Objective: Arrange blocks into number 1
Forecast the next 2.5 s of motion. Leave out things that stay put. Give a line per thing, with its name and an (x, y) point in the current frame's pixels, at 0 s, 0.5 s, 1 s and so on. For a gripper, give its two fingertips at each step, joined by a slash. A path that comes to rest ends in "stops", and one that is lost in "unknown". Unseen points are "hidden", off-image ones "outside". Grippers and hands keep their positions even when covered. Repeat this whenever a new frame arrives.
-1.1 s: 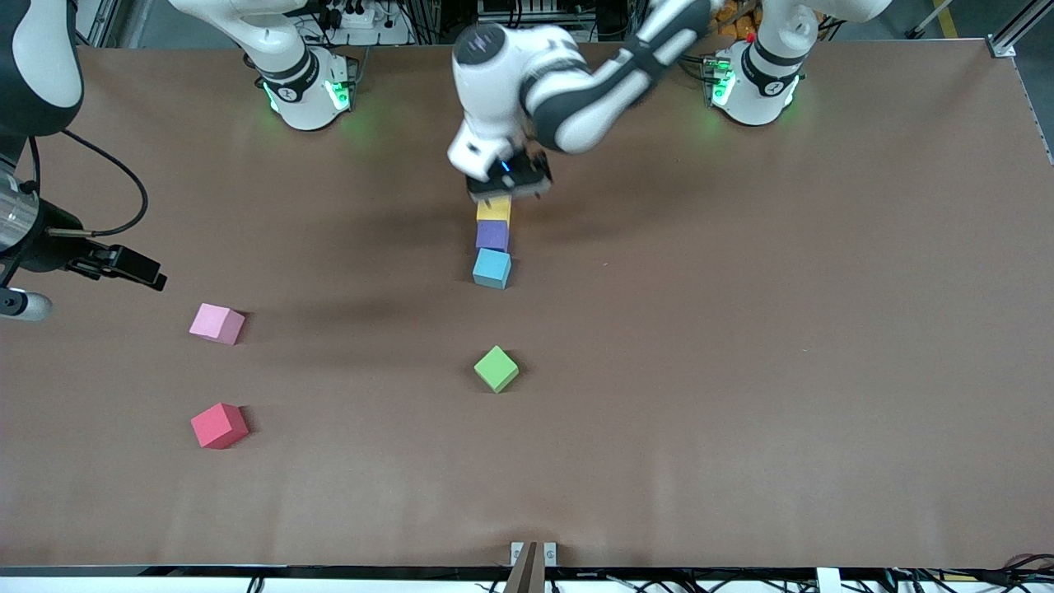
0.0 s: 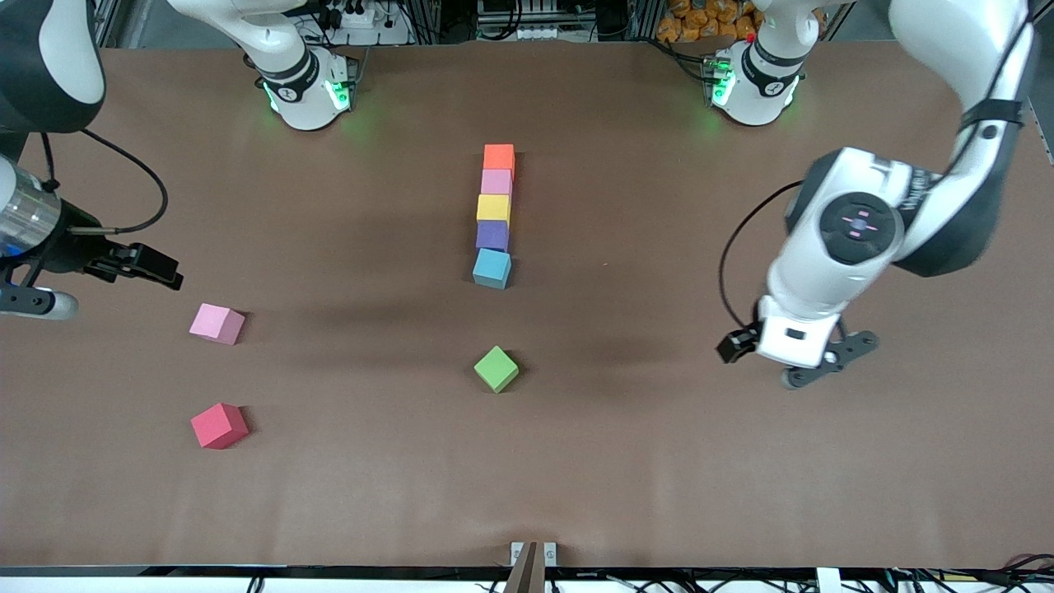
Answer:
robot's left gripper: (733, 357)/(781, 332) (761, 325)/(811, 304) (782, 253)/(837, 239) (841, 240)/(902, 225) (862, 223)/(933, 222) (867, 214)/(941, 214)
robot's right gripper: (118, 277)/(178, 283) (96, 277)/(157, 280) (89, 269)/(152, 273) stops

